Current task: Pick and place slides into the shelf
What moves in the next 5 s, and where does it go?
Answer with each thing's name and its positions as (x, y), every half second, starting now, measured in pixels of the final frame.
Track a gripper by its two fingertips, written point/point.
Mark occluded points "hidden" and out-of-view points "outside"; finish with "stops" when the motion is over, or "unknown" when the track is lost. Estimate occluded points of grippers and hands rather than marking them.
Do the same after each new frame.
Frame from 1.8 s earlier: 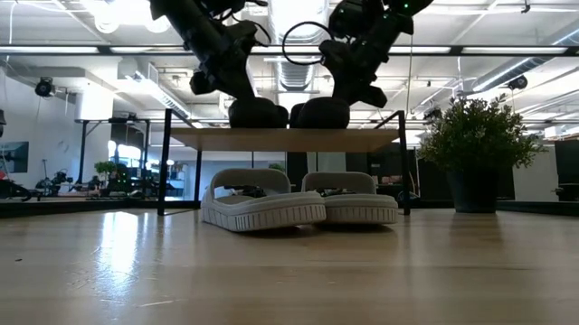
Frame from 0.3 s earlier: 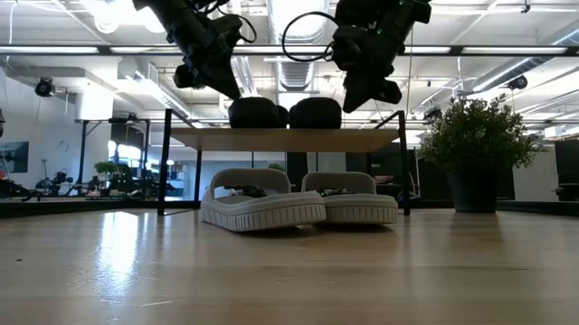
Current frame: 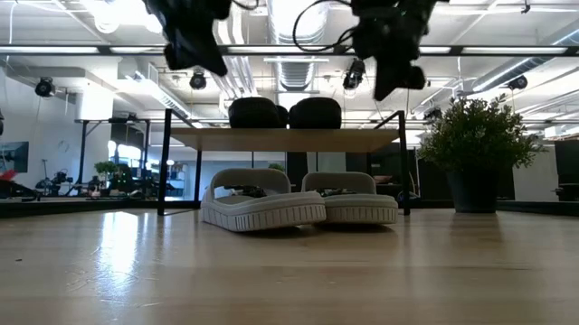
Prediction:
light grey slide sandal: (261, 200) (261, 200) (261, 200) (261, 200) (253, 200) (253, 200) (229, 200) (230, 200) (233, 200) (251, 200) (249, 200)
light grey slide sandal: (346, 200) (346, 200) (346, 200) (346, 200) (346, 200) (346, 200) (315, 200) (314, 200) (314, 200) (345, 200) (329, 200)
robot's left gripper: (225, 74)/(225, 73) (181, 117)/(182, 116) (174, 187)/(175, 186) (198, 214)/(199, 213) (210, 212)/(211, 212) (201, 161)/(201, 161) (184, 203)/(185, 202) (179, 208)/(181, 207) (199, 198)/(201, 197) (210, 197)/(211, 197) (197, 188)/(198, 188)
robot's right gripper: (377, 99)/(377, 99) (446, 144)/(446, 144) (406, 167)/(406, 167) (404, 160)/(404, 160) (459, 193)/(459, 193) (410, 226)/(410, 226) (359, 203)/(359, 203) (391, 214)/(391, 214) (391, 214)/(391, 214) (396, 218)/(396, 218) (365, 208)/(365, 208)

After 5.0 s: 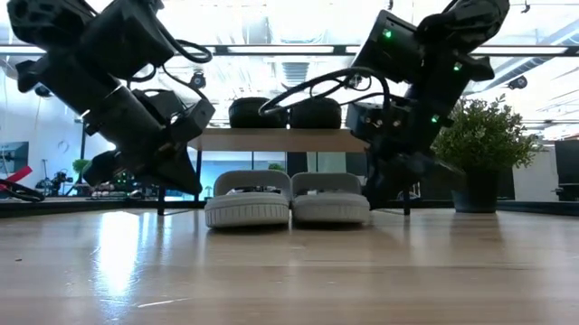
robot's left gripper: (197, 188)/(198, 188) (222, 157)/(223, 156) (228, 178)/(229, 176) (265, 214)/(267, 213) (265, 200)/(266, 199) (205, 154)/(206, 153) (142, 96)/(142, 94) (135, 67)/(135, 65) (135, 67)/(135, 65) (135, 71)/(135, 69) (168, 61)/(168, 59)
robot's right gripper: (365, 208)/(365, 208) (398, 221)/(398, 221) (406, 213)/(406, 213) (408, 212)/(408, 212) (413, 213)/(413, 213) (400, 180)/(400, 180) (391, 183)/(391, 183) (331, 203)/(331, 203) (323, 204)/(323, 204) (313, 178)/(313, 178) (315, 178)/(315, 178)

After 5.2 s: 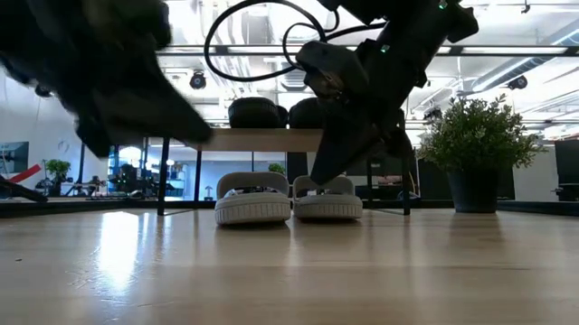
robot's left gripper: (206, 135)/(206, 134) (257, 189)/(257, 188) (263, 203)/(263, 203) (266, 143)/(267, 143) (237, 123)/(237, 122) (236, 122)/(236, 121) (235, 123)/(236, 122) (222, 143)/(223, 142) (224, 147)/(224, 146) (224, 179)/(224, 179) (247, 205)/(247, 206)
robot's right gripper: (316, 179)/(316, 179) (316, 171)/(316, 171) (318, 171)/(318, 171) (323, 173)/(323, 173) (334, 184)/(334, 184) (334, 197)/(334, 197) (324, 195)/(324, 195) (311, 151)/(311, 151) (361, 117)/(361, 117) (370, 138)/(370, 138) (376, 144)/(376, 144)

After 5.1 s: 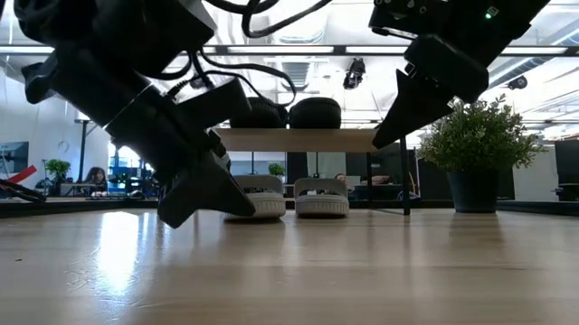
robot's left gripper: (247, 208)/(247, 209) (246, 214)/(246, 214) (243, 197)/(243, 198) (212, 146)/(213, 146) (160, 164)/(161, 164) (143, 169)/(143, 169) (144, 168)/(144, 168) (161, 171)/(162, 170) (169, 144)/(170, 143) (179, 138)/(180, 137) (235, 153)/(235, 153)
robot's right gripper: (376, 144)/(376, 144) (379, 146)/(379, 146) (380, 147)/(380, 147) (367, 173)/(367, 173) (326, 193)/(326, 193) (322, 194)/(322, 194) (322, 209)/(322, 209) (318, 194)/(318, 194) (363, 125)/(363, 125) (398, 148)/(398, 148) (397, 148)/(397, 148)

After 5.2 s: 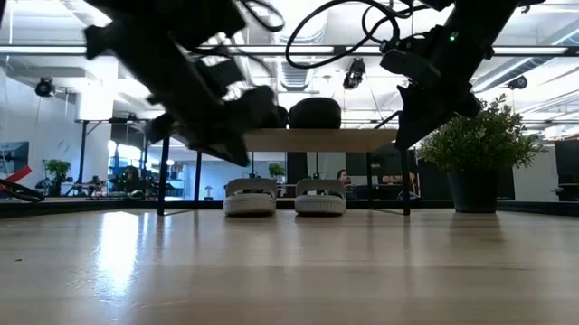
light grey slide sandal: (251, 198) (251, 198) (251, 198) (251, 198) (251, 198) (254, 199) (260, 198) (262, 198) stops
robot's left gripper: (244, 162)/(244, 162) (255, 174)/(255, 174) (256, 184)/(256, 184) (261, 170)/(261, 170) (248, 188)/(248, 188) (254, 206)/(254, 206) (243, 206)/(243, 206) (266, 160)/(266, 160) (215, 180)/(215, 180) (217, 211)/(217, 211) (237, 207)/(237, 207)
robot's right gripper: (398, 148)/(398, 148) (409, 149)/(409, 149) (446, 129)/(446, 129) (461, 139)/(461, 139) (464, 142)/(464, 142) stops

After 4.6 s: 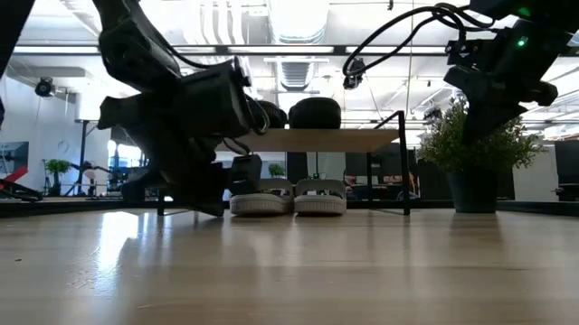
robot's left gripper: (219, 211)/(219, 211) (234, 208)/(234, 208) (235, 167)/(235, 167) (207, 112)/(207, 112) (186, 76)/(186, 76) outside outside (196, 4)/(196, 4) (158, 43)/(158, 43) (146, 85)/(146, 85) (149, 104)/(149, 104)
robot's right gripper: (464, 143)/(464, 143) (465, 144)/(465, 144) (435, 147)/(435, 147) (389, 150)/(389, 150) (356, 131)/(356, 131) (316, 21)/(316, 21) outside (451, 4)/(451, 4) (462, 20)/(462, 20) (465, 24)/(465, 24) (458, 76)/(458, 76)

